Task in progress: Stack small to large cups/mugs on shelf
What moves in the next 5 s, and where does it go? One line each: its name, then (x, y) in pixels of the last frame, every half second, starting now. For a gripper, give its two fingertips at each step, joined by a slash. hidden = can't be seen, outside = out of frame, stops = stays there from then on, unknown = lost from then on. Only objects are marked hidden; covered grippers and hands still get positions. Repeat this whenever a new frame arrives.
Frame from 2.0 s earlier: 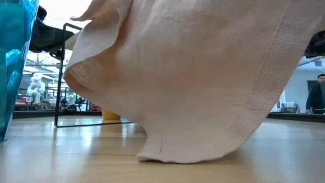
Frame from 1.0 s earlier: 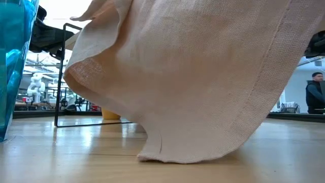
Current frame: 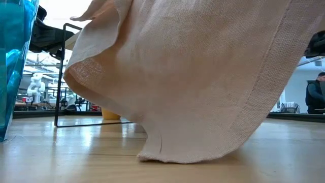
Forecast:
left gripper: (62, 60)/(75, 35) (60, 44)/(76, 10) (50, 22)/(42, 2) (52, 21)/(43, 0) (54, 27)/(52, 0) (45, 3)/(51, 0) outside (82, 27)/(92, 18) (91, 32)/(102, 24) (95, 32)/(105, 25) (99, 30)/(108, 25)
right gripper: (284, 41)/(295, 59) (300, 13)/(306, 33) outside outside outside outside outside outside outside outside outside

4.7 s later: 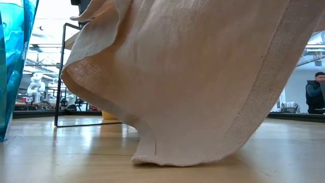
left gripper: (96, 32)/(107, 25) (101, 30)/(109, 24) (104, 28)/(110, 24) (104, 28)/(107, 26) (104, 27)/(107, 25) outside outside outside outside outside outside

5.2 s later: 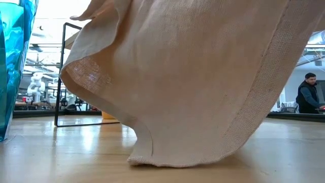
dark blue cloth: hidden hidden hidden hidden hidden hidden hidden hidden hidden (251, 101) (242, 106)

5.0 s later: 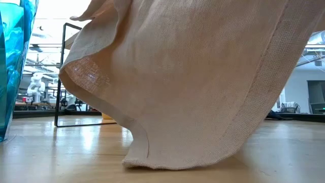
pink linen cloth: (192, 66) (192, 66) (192, 66) (192, 66) (192, 66) (192, 66) (176, 53) (150, 32) (123, 11) hidden hidden
right gripper: outside outside outside outside (244, 33)/(267, 41) (237, 30)/(255, 36) outside outside outside outside outside

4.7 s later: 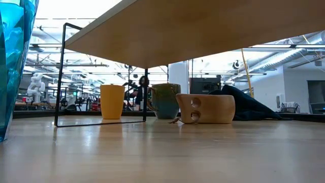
pink linen cloth: hidden hidden (241, 66) (244, 80) (249, 96) (256, 104) (255, 104) (251, 100) (248, 96) (251, 99) (252, 101)
right gripper: outside outside (239, 31)/(242, 32) (236, 46)/(239, 47) (234, 67)/(236, 67) (235, 89)/(237, 89) (232, 86)/(235, 87) (228, 69)/(235, 71) (229, 62)/(232, 63) outside outside

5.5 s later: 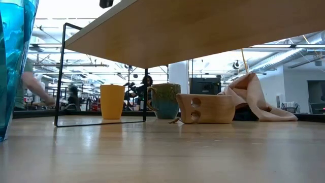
left gripper: (129, 9)/(142, 1) (123, 10)/(136, 1) stops
right gripper: outside outside outside outside (171, 70)/(184, 78) (171, 76)/(184, 84) (172, 76)/(185, 83) (174, 73)/(187, 81) (175, 70)/(190, 78) (174, 71)/(190, 79) (170, 77)/(186, 86)

